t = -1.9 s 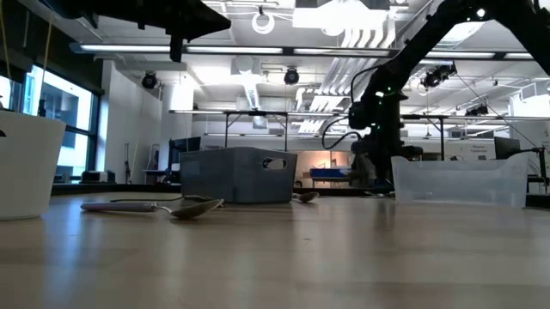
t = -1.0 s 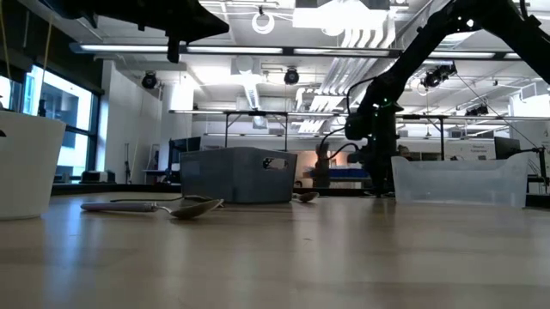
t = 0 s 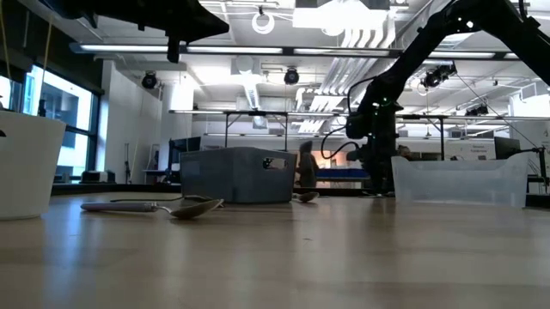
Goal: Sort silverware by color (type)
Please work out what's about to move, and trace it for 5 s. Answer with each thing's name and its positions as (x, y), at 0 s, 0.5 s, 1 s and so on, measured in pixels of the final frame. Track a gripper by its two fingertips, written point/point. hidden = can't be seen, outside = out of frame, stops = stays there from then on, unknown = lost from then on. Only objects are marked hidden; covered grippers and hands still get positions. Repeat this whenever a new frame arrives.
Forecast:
robot's right gripper: (380, 193)/(390, 193) (380, 195)/(390, 196) (375, 193)/(385, 195) (373, 193)/(382, 194) (372, 192)/(381, 194) (370, 192)/(379, 194) (366, 192)/(376, 193) (371, 194)/(380, 194) (373, 197)/(382, 197) (378, 197)/(379, 197) (377, 196)/(377, 196)

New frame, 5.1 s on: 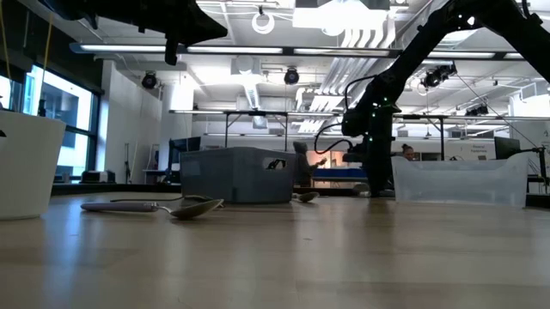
gray-handled spoon: (376, 192) (361, 150) (350, 86) (350, 59) (356, 23) (356, 9) (356, 9) (356, 9) (355, 10) (352, 14) (333, 12)
robot's left gripper: (227, 33)/(227, 33) (227, 33)/(227, 33) (225, 36)/(225, 36) (228, 31)/(228, 31) (242, 4)/(242, 4) outside outside outside outside outside (253, 14)/outside
robot's right gripper: (375, 192)/(375, 192) (350, 143)/(350, 143) (337, 72)/(337, 72) (344, 47)/(344, 47) (348, 2)/(348, 2) outside outside outside outside outside outside

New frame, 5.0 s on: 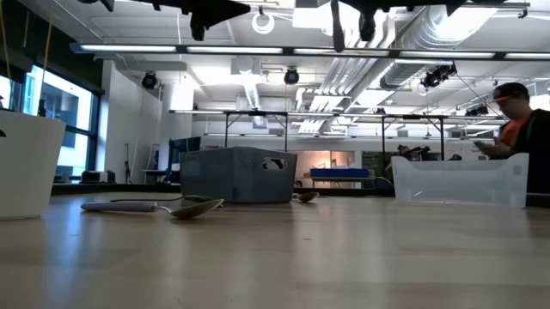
gray-handled spoon: (336, 13) (288, 4) (285, 2) (285, 2) (280, 3) (273, 5) (266, 7) (227, 13) (222, 8) (219, 4) (217, 2)
robot's left gripper: (251, 11)/outside (284, 12)/outside (288, 1)/outside (295, 4)/outside outside (294, 4)/(294, 3) (272, 14)/(273, 13) (234, 24)/(234, 23) (231, 18)/(231, 16) (230, 2)/(230, 0) outside
robot's right gripper: outside outside outside outside outside outside outside/(307, 0) outside/(354, 19) outside outside outside

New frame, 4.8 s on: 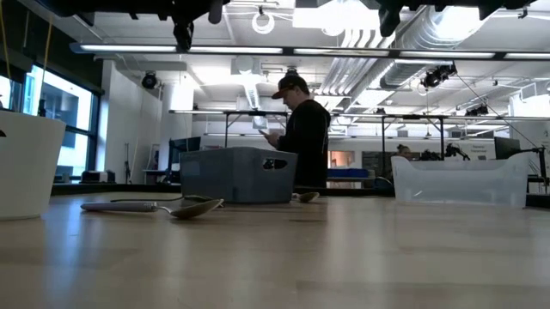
gray-handled spoon: (217, 2) (217, 2) (220, 6) (234, 43) (244, 127) (241, 166) (240, 176) (240, 180) hidden hidden hidden
robot's left gripper: outside outside (230, 1)/outside (231, 70)/(231, 69) (233, 148)/(232, 148) (227, 185)/(226, 185) (226, 189)/(225, 190) (231, 182)/(228, 184) (236, 174)/(233, 176) (247, 101)/(247, 97) outside

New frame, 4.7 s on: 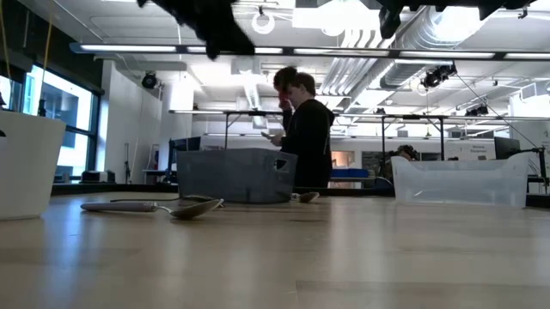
robot's left gripper: (252, 44)/(252, 40) outside outside outside outside outside (186, 59)/(186, 59) (155, 147)/(155, 147) (173, 163)/(169, 162) (181, 192)/(163, 193) (182, 210)/(162, 213)

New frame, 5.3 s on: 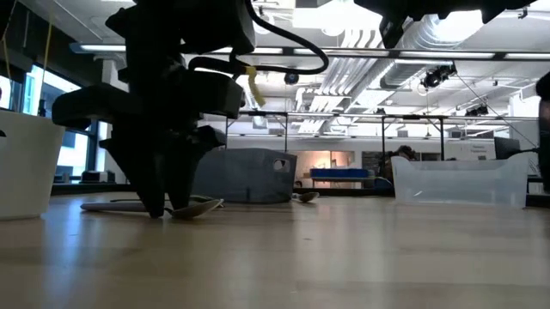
gray-handled spoon: (153, 208) (153, 208) (153, 208) (153, 208) (155, 207) (165, 188) (197, 94) hidden hidden (214, 3) (214, 3)
robot's left gripper: (180, 213)/(161, 216) (178, 215)/(158, 218) (177, 216)/(156, 219) (175, 216)/(158, 219) (167, 217)/(166, 217) (183, 193)/(183, 193) (222, 92)/(222, 92) outside outside stops
robot's right gripper: (354, 2)/(354, 2) (354, 2)/(354, 2) (354, 2)/(354, 2) (354, 2)/(354, 2) (354, 2)/(354, 2) (354, 2)/(354, 2) (354, 1)/(354, 1) outside stops

